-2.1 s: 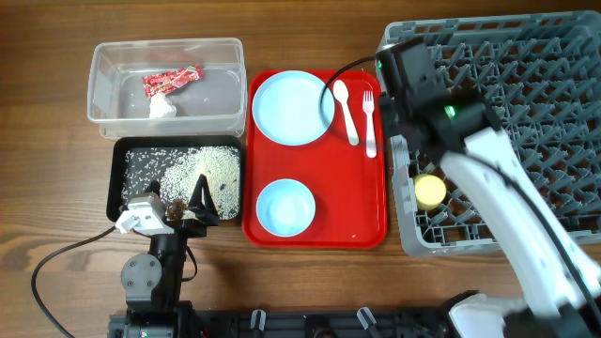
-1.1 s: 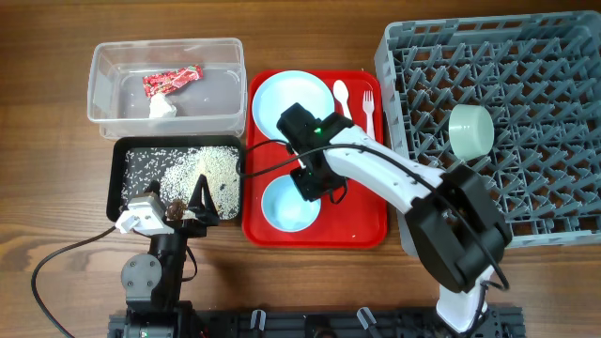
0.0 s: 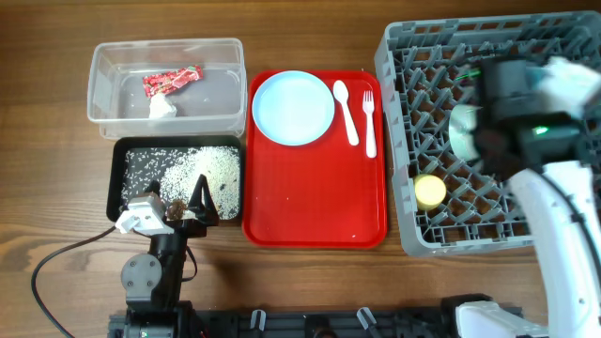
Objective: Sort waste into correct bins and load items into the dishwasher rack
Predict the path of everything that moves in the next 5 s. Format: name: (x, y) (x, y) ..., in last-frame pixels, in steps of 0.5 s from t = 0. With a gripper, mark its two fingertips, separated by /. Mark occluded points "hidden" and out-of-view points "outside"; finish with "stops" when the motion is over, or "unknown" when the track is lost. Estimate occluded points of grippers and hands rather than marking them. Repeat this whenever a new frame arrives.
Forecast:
small light blue bowl: (549, 86) hidden hidden hidden hidden (562, 120) hidden (525, 139) stops
light blue plate: (293, 107) (293, 107) (293, 107) (293, 107) (293, 107) (293, 107) (293, 107) (293, 108) (293, 109) (301, 116) (306, 125)
robot's right gripper: (582, 128)/(582, 128) outside (599, 127)/(599, 127) (599, 133)/(599, 133) (593, 134)/(594, 134) (541, 135)/(556, 132) (485, 112)/(501, 111) (316, 133)/(336, 125) (309, 109)/(328, 112) (313, 122)/(323, 126) (309, 155)/(323, 157)

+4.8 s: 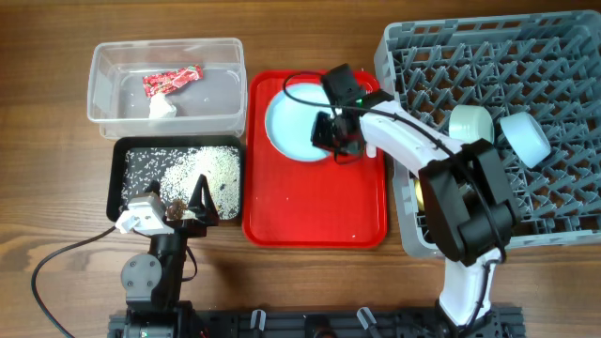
light blue plate: (305, 122) (308, 130) (306, 134) (312, 136) (381, 86) (472, 53) (508, 51) (494, 57) (469, 67) (454, 78) (450, 82)
robot's right gripper: (316, 143)/(328, 147) (318, 132)/(334, 137) (336, 156)/(353, 165) (336, 162)/(336, 162) (387, 104)/(388, 104) (569, 62)/(569, 62) (536, 41)/(536, 41) (515, 41)/(515, 41) (497, 51)/(497, 51) (471, 49)/(497, 40) (437, 65)/(474, 53)

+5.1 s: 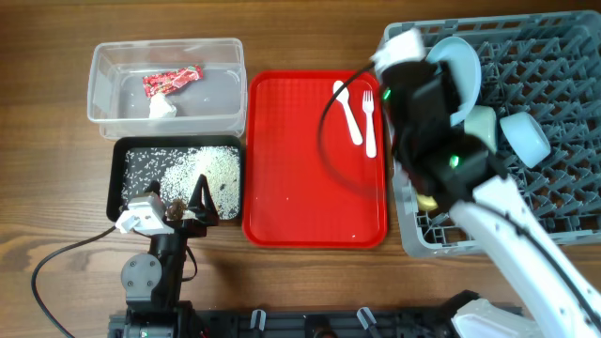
white plastic spoon: (347, 111) (347, 111) (347, 111) (347, 112) (347, 113) (353, 114) (383, 112) (413, 109) (419, 109) stops
robot's right gripper: (396, 81)/(433, 66) (294, 176)/(323, 159) (321, 115)/(352, 105) (334, 118)/(359, 110) (345, 125)/(348, 124) (348, 104)/(352, 103) (410, 91)/(415, 91) (398, 105)/(417, 102) (326, 110)/(350, 102) (364, 113)/(381, 112) (357, 125)/(366, 124)

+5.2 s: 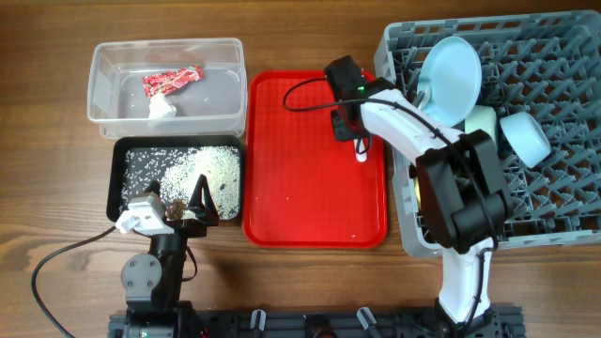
white plastic fork: (359, 128) (367, 104) (414, 102) (416, 109) (419, 114) stops
robot's right gripper: (353, 129)/(357, 128) (365, 96)/(370, 95) (397, 102)/(414, 99) (379, 90)/(412, 82) (376, 151)/(431, 113) (416, 161)/(481, 120) (433, 183)/(496, 162) (414, 185)/(469, 166) (402, 185)/(453, 164) stops

